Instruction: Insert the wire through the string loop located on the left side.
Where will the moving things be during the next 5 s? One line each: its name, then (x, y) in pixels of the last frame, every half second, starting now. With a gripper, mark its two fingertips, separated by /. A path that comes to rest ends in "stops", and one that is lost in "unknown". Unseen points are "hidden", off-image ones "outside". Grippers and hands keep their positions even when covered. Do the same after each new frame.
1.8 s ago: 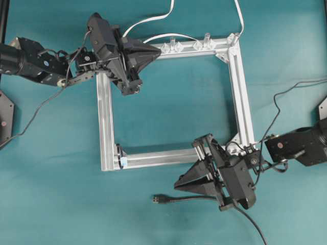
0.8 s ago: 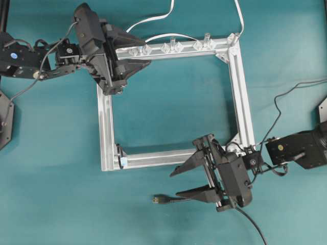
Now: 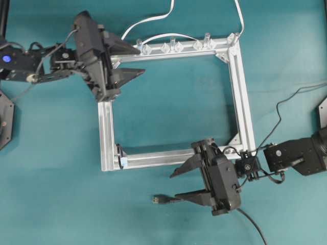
robot's left gripper: (138, 49)/(145, 74) (116, 57)/(122, 87) (105, 66)/(109, 97) (105, 82)/(107, 112) (102, 97)/(102, 127) stops
robot's right gripper: (178, 202)/(172, 177) (177, 201)/(173, 175) (175, 207)/(173, 181) (175, 207)/(173, 181) (172, 211)/(170, 186) (175, 214)/(173, 189) (175, 214)/(173, 189) (175, 211)/(173, 188) (177, 205)/(176, 200) (175, 205)/(175, 200) (173, 203)/(172, 198)

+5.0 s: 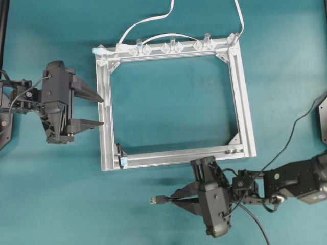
black USB cable: (218, 201) (218, 198) (220, 191) (223, 180) (225, 170) (225, 165) (225, 165) (225, 165) (223, 164) (216, 163) (205, 163)
robot's left gripper: (102, 98)/(101, 128) (102, 97)/(102, 127) (103, 97)/(103, 127) (104, 98)/(104, 128) (103, 98)/(103, 128) (103, 99)/(103, 129) (102, 99)/(102, 129) (103, 99)/(102, 129) (96, 106)/(95, 136) (93, 117)/(89, 147) (91, 129)/(85, 159)
robot's right gripper: (173, 203)/(172, 198) (172, 200)/(171, 195) (172, 200)/(172, 194) (170, 177)/(169, 172) (168, 165)/(167, 160) (167, 159)/(166, 154) (167, 159)/(166, 154) (167, 159)/(166, 154) (167, 158)/(166, 153) (155, 158)/(154, 153) (142, 159)/(141, 154)

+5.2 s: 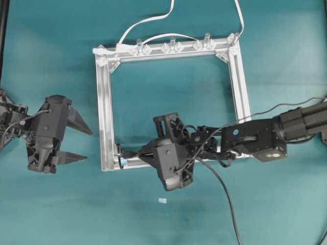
black USB cable: (202, 163) (197, 163) (194, 165) stops
robot's left gripper: (91, 130)/(85, 161) (91, 132)/(84, 162) (91, 132)/(84, 163) (91, 132)/(84, 163) (96, 139)/(88, 170) (102, 144)/(97, 174) (103, 143)/(99, 172) (115, 146)/(112, 172) (113, 153)/(113, 163) stops
robot's right gripper: (139, 158)/(138, 153) (131, 158)/(131, 153) (123, 159)/(122, 154) (119, 158)/(119, 153) (120, 158)/(119, 153) (120, 158)/(119, 153) (119, 158)/(119, 153) (119, 158)/(119, 153) (120, 159)/(119, 154) (119, 159)/(119, 153) (121, 172)/(118, 140)

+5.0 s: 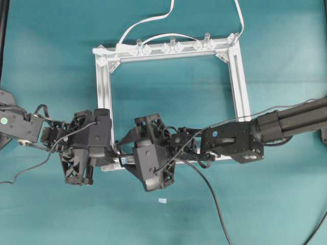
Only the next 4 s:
black USB cable: (193, 166) (193, 167) (189, 170) (185, 176) (182, 185) (179, 187) (181, 190) (182, 193) (183, 195)
robot's left gripper: (114, 153)/(113, 163) (114, 153)/(113, 163) (102, 150)/(101, 160) (87, 148)/(86, 158) (74, 153)/(73, 163) (69, 152)/(68, 162) (69, 147)/(66, 167) (69, 143)/(64, 169) (70, 130)/(65, 157)
robot's right gripper: (121, 171)/(118, 141) (124, 174)/(120, 139) (130, 172)/(125, 138) (131, 172)/(127, 138) (131, 172)/(127, 138) (131, 172)/(127, 138) (131, 172)/(127, 138) (130, 172)/(126, 137) (125, 159)/(122, 122)

